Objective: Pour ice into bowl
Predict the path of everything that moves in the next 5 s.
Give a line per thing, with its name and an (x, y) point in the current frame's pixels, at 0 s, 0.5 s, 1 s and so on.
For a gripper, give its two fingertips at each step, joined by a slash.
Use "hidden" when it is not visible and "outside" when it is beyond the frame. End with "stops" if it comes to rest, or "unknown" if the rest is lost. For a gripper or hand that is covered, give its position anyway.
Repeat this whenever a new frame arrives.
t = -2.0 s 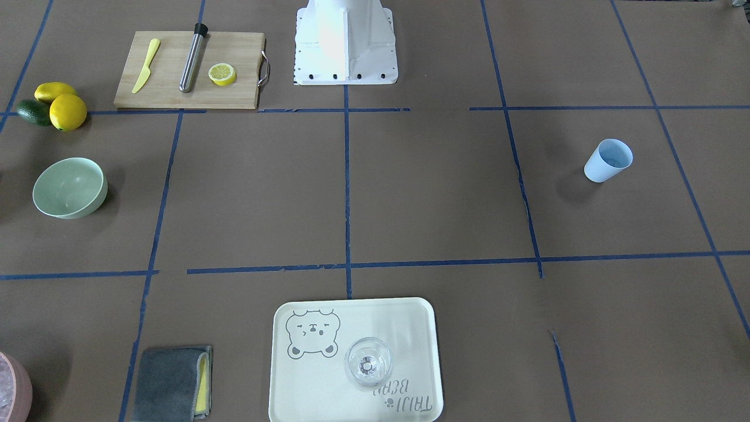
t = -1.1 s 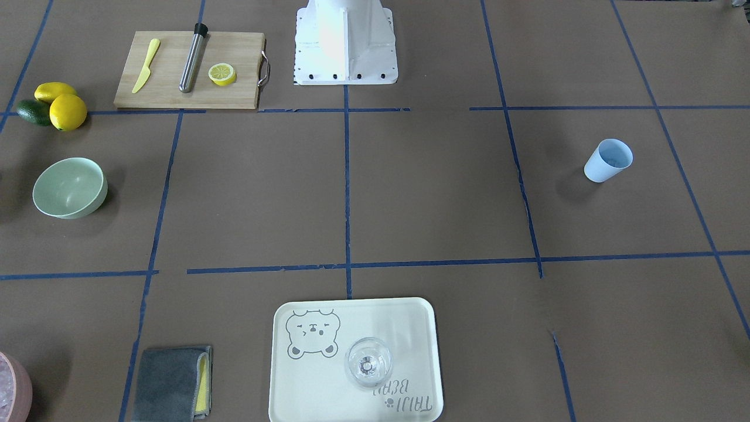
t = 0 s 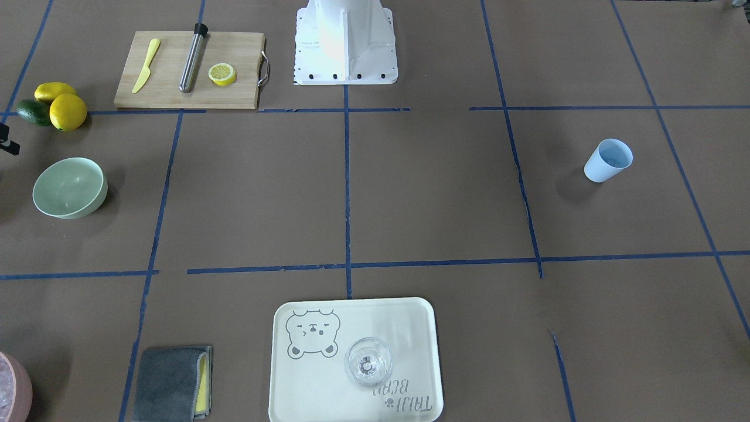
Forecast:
green bowl: (70, 189) (70, 189) (70, 189) (109, 188) (161, 186) (213, 185) (267, 182) (322, 179) (377, 176) (402, 175) (403, 176)
robot's left gripper: outside outside outside outside outside outside outside outside outside outside outside/(733, 117)
robot's right gripper: (34, 159)/outside (48, 173)/(7, 180) (63, 181)/(24, 187) (58, 188)/(38, 191) (63, 190)/(60, 191) (162, 193)/(161, 193) (290, 178)/(288, 178) (341, 176)/(339, 175) (367, 172)/(366, 171) (378, 173)/(373, 172) (395, 170)/(360, 167)

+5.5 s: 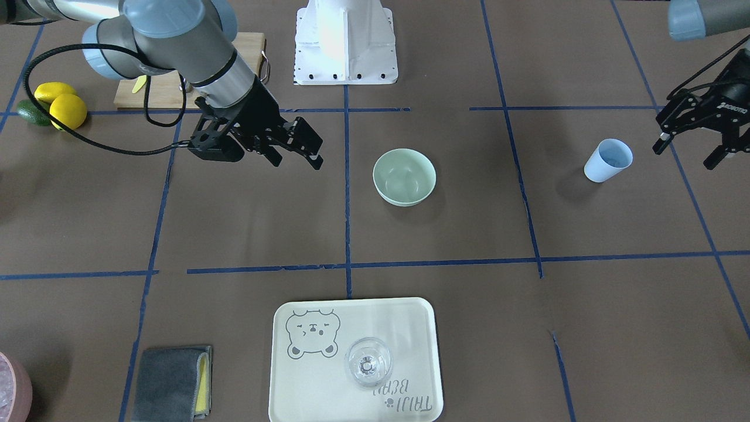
light blue cup: (608, 161) (608, 161) (608, 161) (608, 161) (608, 161) (608, 161) (608, 161) (608, 161) (611, 162) (602, 162) (565, 160)
robot's left gripper: (707, 166)/(659, 152) (685, 142)/(640, 133) (667, 129)/(626, 121) (637, 135)/(599, 132) (628, 145)/(592, 144) (624, 156)/(589, 156) (624, 159)/(586, 160) (625, 166)/(587, 168) (629, 171)/(591, 174) (624, 179)/(595, 181) (607, 183)/(576, 182)
robot's right gripper: (320, 166)/(282, 163) (298, 175)/(260, 170) (295, 180)/(258, 175) (295, 181)/(258, 176) (294, 181)/(256, 176) stops

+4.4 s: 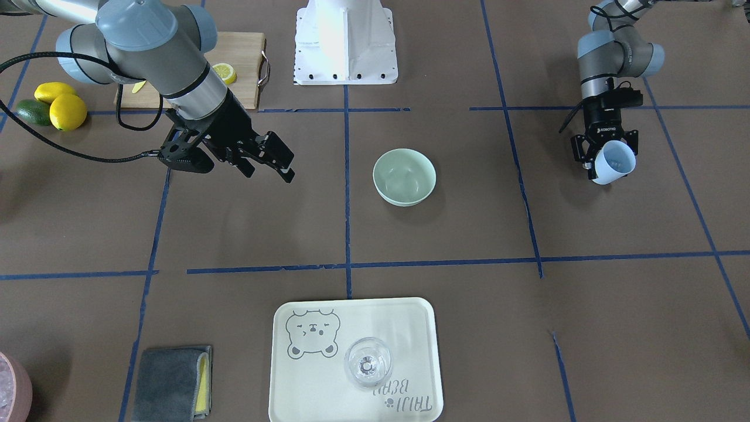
light blue cup: (613, 163) (575, 160) (538, 158) (500, 155) (480, 159) (461, 165) (450, 168) (445, 167) (442, 160) (438, 154) (436, 151)
robot's left gripper: (622, 178)/(594, 180) (617, 181)/(587, 181) (564, 184)/(531, 181) (515, 177)/(481, 175) (508, 175)/(480, 178) (478, 178)/(460, 181) (455, 186)/(453, 185) (449, 183)/(454, 179) (445, 176)/(454, 170) (443, 170)/(454, 162) (440, 165)/(446, 157)
robot's right gripper: (290, 179)/(253, 174) (290, 179)/(253, 174) (278, 176)/(242, 171) (259, 179)/(222, 174) (244, 186)/(207, 180) (239, 189)/(202, 182) (239, 189)/(202, 182) (239, 189)/(202, 182) (238, 189)/(202, 182) (238, 190)/(201, 183) (246, 190)/(210, 183)

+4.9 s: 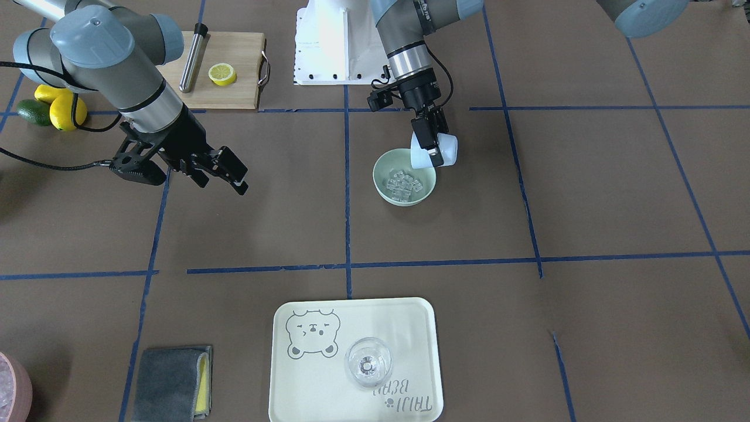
light blue cup: (434, 150) (447, 154) (470, 163) (500, 170) (553, 170) (596, 170) (604, 172) (609, 172) stops
robot's left gripper: (439, 166)/(447, 158) (463, 168)/(453, 161) (496, 170)/(470, 169) (515, 179)/(485, 181) (560, 183)/(529, 187) (611, 184)/(581, 190) (614, 186)/(588, 193) (617, 186)/(591, 192) (621, 185)/(595, 192) (627, 179)/(591, 189) (629, 163)/(593, 168)
robot's right gripper: (243, 191)/(206, 184) (266, 186)/(229, 180) (273, 182)/(237, 177) (275, 181)/(238, 176) (276, 181)/(239, 176) (277, 181)/(240, 176) (278, 177)/(242, 173) (280, 176)/(244, 172) stops

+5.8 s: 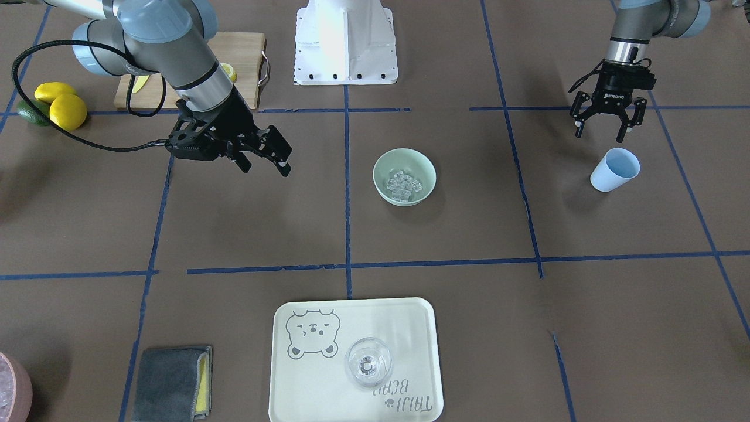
green bowl: (404, 177) (404, 177) (404, 177) (404, 177) (404, 177) (343, 181) (264, 187) (186, 187) (108, 180) (101, 183) (107, 187)
ice cubes: (402, 185) (402, 185) (402, 185) (402, 185) (402, 185) (345, 190) (272, 196) (197, 196) (122, 189) (115, 191) (120, 194)
robot's left gripper: (618, 140)/(579, 135) (642, 127)/(603, 117) (689, 129)/(647, 114) outside/(712, 129) outside/(723, 130) outside/(725, 130) outside/(727, 130) outside/(728, 129) outside/(731, 127) stops
robot's right gripper: (286, 173)/(250, 169) (315, 161)/(279, 159) (353, 154)/(316, 152) (384, 170)/(347, 166) (393, 172)/(366, 170) (371, 183)/(369, 183) (277, 185)/(275, 185) (127, 190)/(125, 190) (67, 182)/(66, 182) (85, 192)/(83, 192) (91, 195)/(78, 195)

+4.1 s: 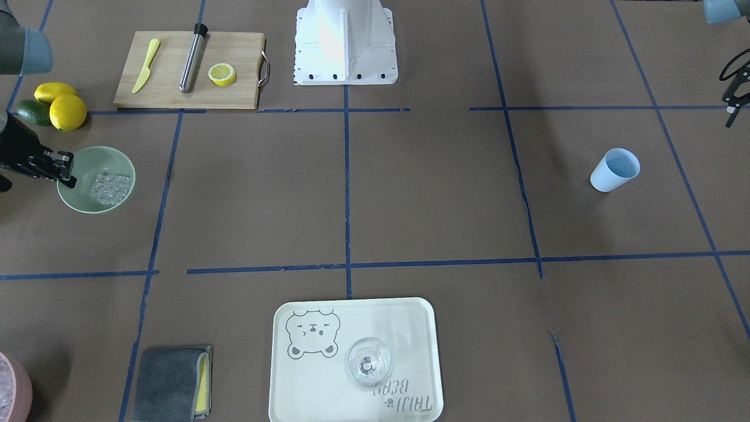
green bowl: (96, 179) (102, 184) (108, 188) stops
ice cubes: (110, 188) (115, 191) (120, 195) stops
robot's left gripper: outside/(731, 126) outside/(732, 126) outside/(733, 126) outside/(729, 127) outside outside outside outside outside outside outside
robot's right gripper: (70, 183)/(68, 183) (85, 193)/(83, 193) (90, 195)/(73, 196) (24, 193)/outside outside outside outside outside outside outside outside

